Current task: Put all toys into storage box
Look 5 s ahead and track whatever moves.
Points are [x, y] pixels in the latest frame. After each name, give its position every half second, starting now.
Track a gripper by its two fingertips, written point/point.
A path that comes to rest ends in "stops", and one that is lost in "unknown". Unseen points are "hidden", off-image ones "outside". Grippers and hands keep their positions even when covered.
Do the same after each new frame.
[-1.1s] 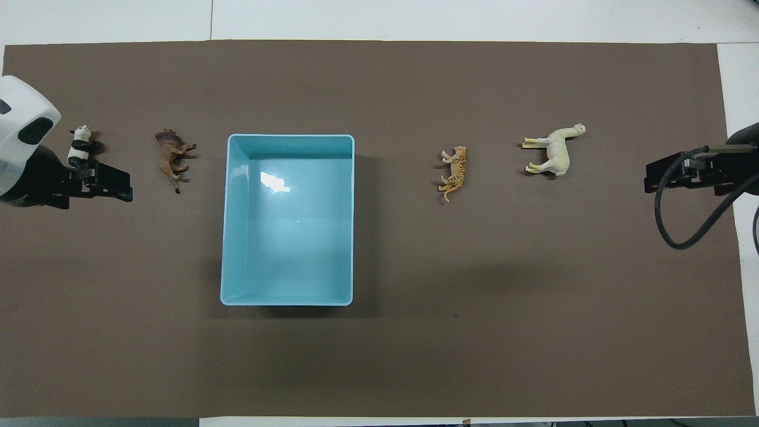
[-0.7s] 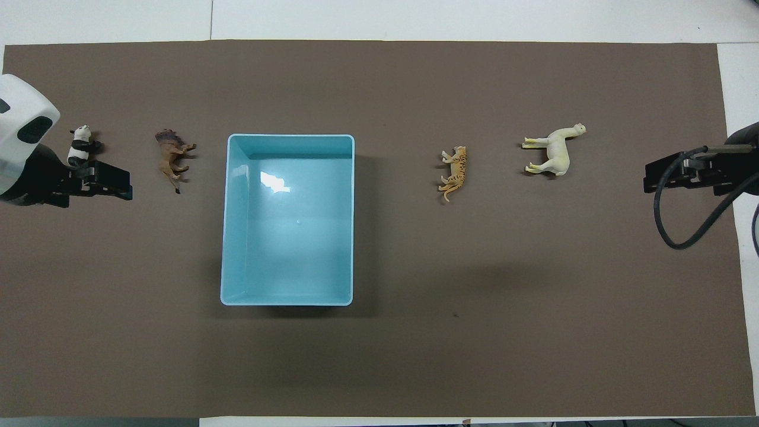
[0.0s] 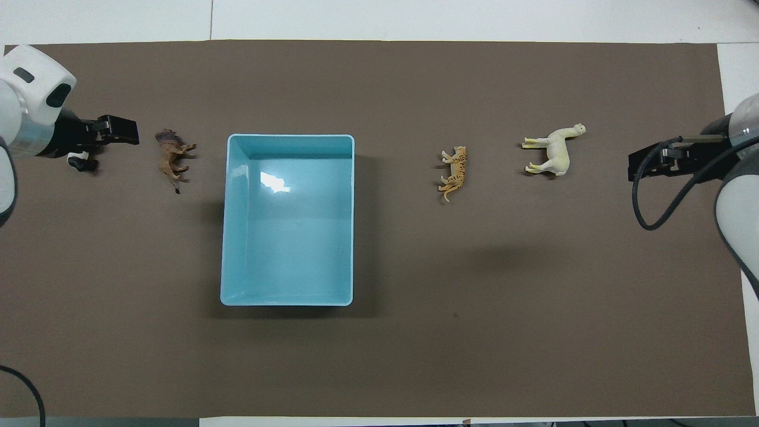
brown toy lion: [173, 157] [173, 157] [173, 157] [173, 157] [166, 144] [270, 189] [287, 206] [298, 218] [295, 219] [289, 220] [287, 221]
cream toy llama: [555, 151] [555, 151] [555, 151] [555, 151] [555, 151] [555, 151] [555, 149] [466, 160] [332, 187] [330, 205] [330, 211]
robot's left gripper: [131, 136]/[78, 145] [170, 128]/[128, 135] [180, 128]/[143, 142] [177, 135]/[157, 144] [172, 118]/[153, 128] [275, 163]/[255, 173] [209, 146]/[164, 166] [65, 126]/[16, 133] [84, 120]/[39, 125] [86, 125]/[57, 128] [92, 124]/[76, 128]
robot's right gripper: [694, 176]/[632, 174] [619, 136]/[569, 140] [586, 127]/[542, 131] [576, 134]/[534, 137] [576, 141]/[536, 148] [564, 146]/[541, 150] [562, 142]/[542, 146] [440, 141]/[413, 142] [320, 199]/[293, 200] [350, 202]/[300, 186] [446, 145]/[400, 140]

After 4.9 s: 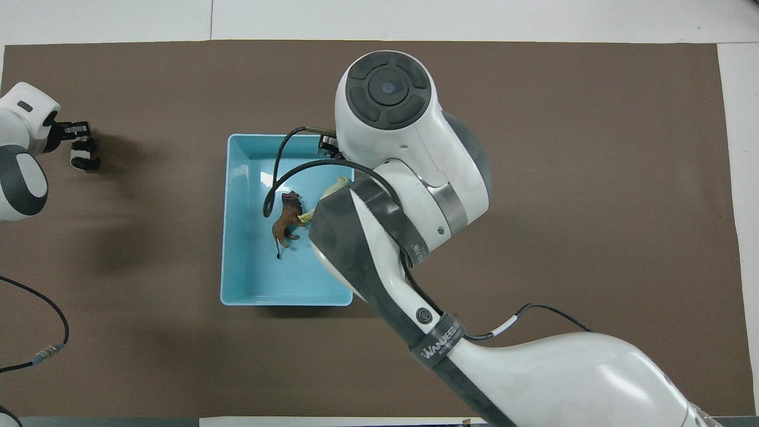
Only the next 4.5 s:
toy panda: [82, 148] [123, 121] [277, 168] [287, 167] [296, 166] stops
orange toy tiger: hidden [454, 172] [454, 174] [454, 172] [453, 170] hidden hidden [304, 205] stops
robot's left gripper: [88, 127]/[72, 130] [114, 94]/[96, 103] [271, 149]/[255, 160] [277, 166]/[247, 186] [185, 158]/[135, 182] [126, 199]/[66, 210] [137, 200]/[77, 209] [135, 205]/[76, 210] [136, 205]/[76, 208] [119, 204]/[57, 208]
robot's right gripper: [437, 147]/[389, 141] [475, 152]/[433, 151] [477, 163]/[437, 164] [471, 165]/[447, 165] [459, 164]/[444, 164] [330, 176]/[311, 175] [332, 208]/[296, 204] [430, 127]/[377, 115] [620, 93]/[566, 91] [735, 151]/[668, 149]

